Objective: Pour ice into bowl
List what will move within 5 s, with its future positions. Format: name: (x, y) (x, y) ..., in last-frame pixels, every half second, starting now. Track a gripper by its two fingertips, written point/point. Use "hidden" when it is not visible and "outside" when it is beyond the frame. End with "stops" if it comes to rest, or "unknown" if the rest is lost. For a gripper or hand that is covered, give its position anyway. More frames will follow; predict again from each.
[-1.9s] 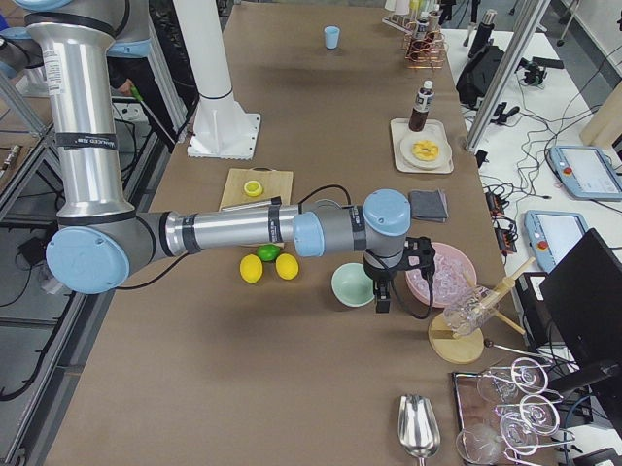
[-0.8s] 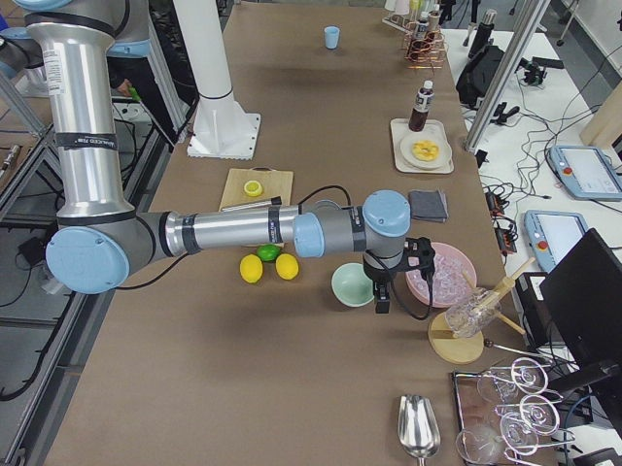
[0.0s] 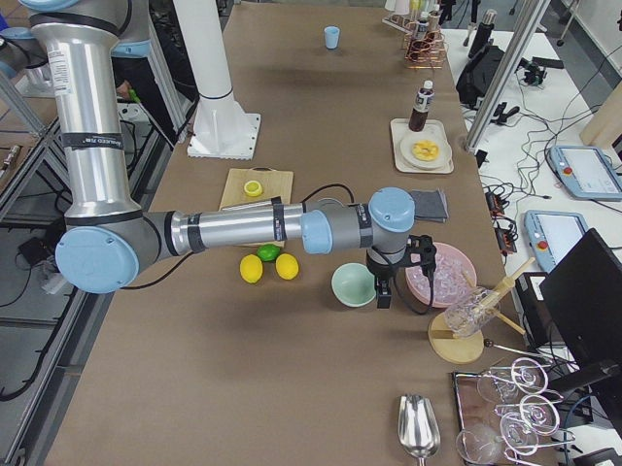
light green bowl: (355, 284) (355, 284) (355, 284) (355, 284) (355, 284) (355, 284) (355, 284) (359, 274) (364, 261) (373, 237) (385, 207)
robot's left gripper: outside outside outside outside/(352, 2) (337, 0)/(351, 6) (334, 8)/(349, 15) (333, 16)/(350, 23) (329, 23)/(345, 28) (319, 30)/(335, 35) (319, 36)/(335, 41) (323, 37)/(338, 43)
robot's right gripper: (382, 265)/(384, 297) (389, 264)/(392, 293) (388, 273)/(392, 302) (377, 277)/(382, 305) (363, 285)/(369, 313) (355, 292)/(360, 318) (353, 297)/(357, 315) (356, 301)/(357, 303) (366, 284)/(367, 285) (379, 255)/(380, 256) (390, 221)/(390, 223)

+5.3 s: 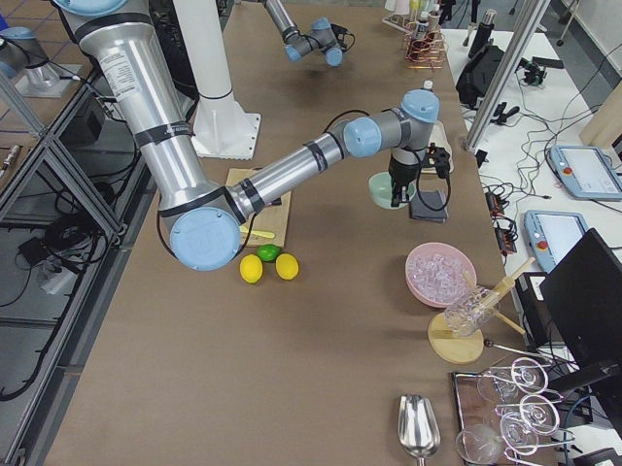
light green bowl: (391, 190) (390, 166) (387, 142) (375, 123) (362, 104) (356, 101) (354, 106) (350, 110) (351, 112) (354, 115) (356, 116)
robot's left gripper: (323, 38)/(339, 44) (324, 39)/(339, 44) (324, 40)/(340, 45) (323, 37)/(338, 42) (322, 36)/(336, 40) (325, 36)/(336, 40) (329, 36)/(340, 40) (334, 35)/(346, 39) (338, 37)/(350, 41) (340, 38)/(352, 42) (344, 36)/(357, 40)
robot's right gripper: (394, 207)/(394, 208) (395, 180)/(395, 181) (386, 148)/(386, 149) (370, 127)/(370, 128) (355, 110)/(355, 111) (358, 106)/(357, 107) (355, 114)/(355, 115) (348, 118)/(348, 118) (354, 116)/(353, 118) (360, 106)/(358, 118) (382, 95)/(382, 111)

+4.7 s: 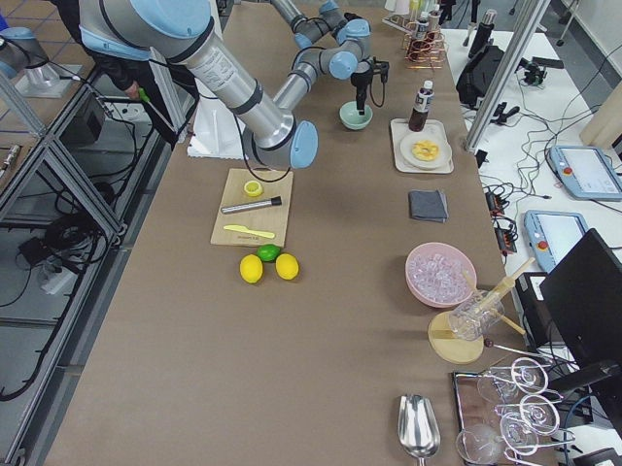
light blue cup: hidden hidden hidden hidden (352, 84) (356, 94) (355, 101) (352, 107) (348, 113) (353, 109) (358, 103)
robot's left gripper: (342, 37)/(354, 41) (345, 37)/(358, 41) (344, 46)/(357, 50) (342, 65)/(355, 69) (349, 86)/(362, 88) (353, 96)/(366, 97) (356, 110)/(370, 108) (353, 117)/(368, 114) (346, 121)/(361, 117) (342, 122)/(357, 117) (352, 116)/(367, 109)
robot's right gripper: (367, 98)/(365, 113) (394, 103)/(397, 120) (406, 150)/(413, 170) (406, 206)/(412, 232) (394, 254)/(399, 284) (385, 274)/(390, 307) stops

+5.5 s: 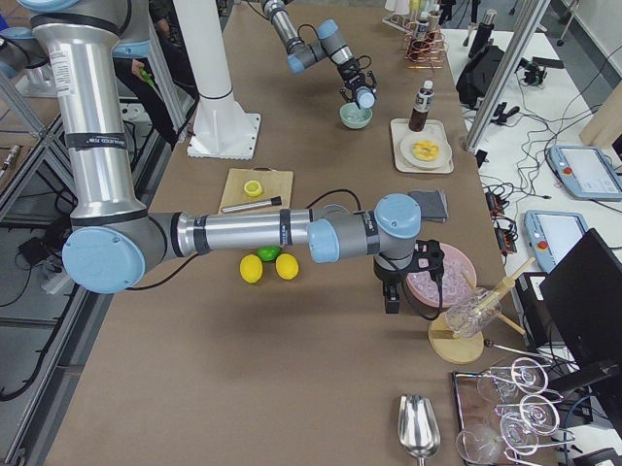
light blue cup: (364, 97) (370, 73) (375, 49) (367, 34) (356, 27) hidden hidden hidden hidden hidden hidden
robot's left gripper: (360, 110)/(374, 101) (369, 94)/(383, 87) (374, 53)/(389, 48) (360, 39)/(374, 36) (341, 24)/(353, 24) (329, 18)/(341, 20) (327, 21)/(338, 24) (328, 26)/(339, 30) stops
robot's right gripper: (387, 275)/(390, 308) (386, 276)/(389, 309) (384, 276)/(386, 309) (382, 274)/(385, 307) (383, 273)/(385, 306) (405, 233)/(407, 262) (412, 168)/(412, 188) (384, 138)/(382, 153) (358, 117)/(356, 131) (349, 107)/(347, 120) (351, 112)/(350, 125)

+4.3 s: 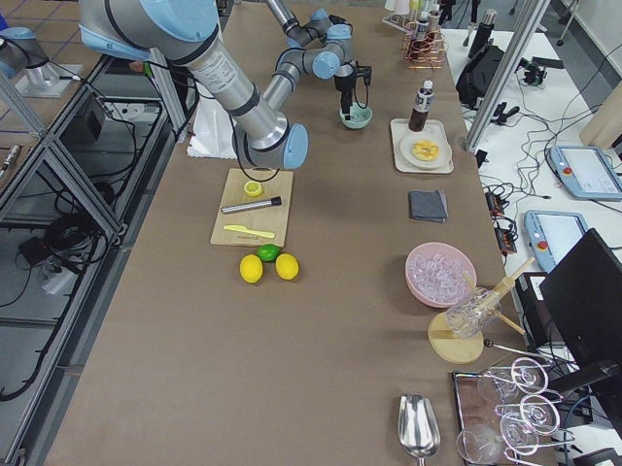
light green bowl: (356, 116) (356, 116) (356, 116) (356, 115) (358, 115) (360, 114) (367, 117) (377, 123) (383, 150) (387, 185) (383, 222)
robot's left gripper: (325, 30)/(337, 34) (323, 29)/(338, 34) (323, 25)/(338, 30) (324, 16)/(340, 23) outside/(353, 9) outside outside outside outside outside outside
robot's right gripper: (350, 108)/(349, 121) (349, 110)/(348, 122) (357, 117)/(355, 129) (360, 123)/(358, 134) (359, 125)/(358, 130) (358, 125)/(357, 126) (368, 122)/(368, 123) (380, 130)/(380, 131) (388, 162)/(388, 163) (393, 200)/(393, 202) (393, 239)/(394, 241)

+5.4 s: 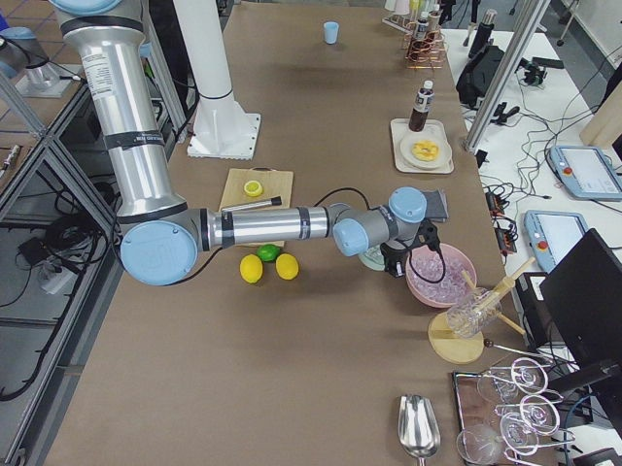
light green bowl: (379, 251) (368, 276) (360, 288) (356, 295) (355, 297) stops
robot's right gripper: (387, 268)/(388, 270) (376, 295)/(377, 297) (366, 306)/(366, 308) (362, 313)/(363, 314) (365, 315)/(365, 317) (366, 310)/(370, 321) (366, 296)/(375, 319) (378, 274)/(387, 303) (382, 246)/(387, 276) (377, 242)/(378, 271) (370, 248)/(370, 278)

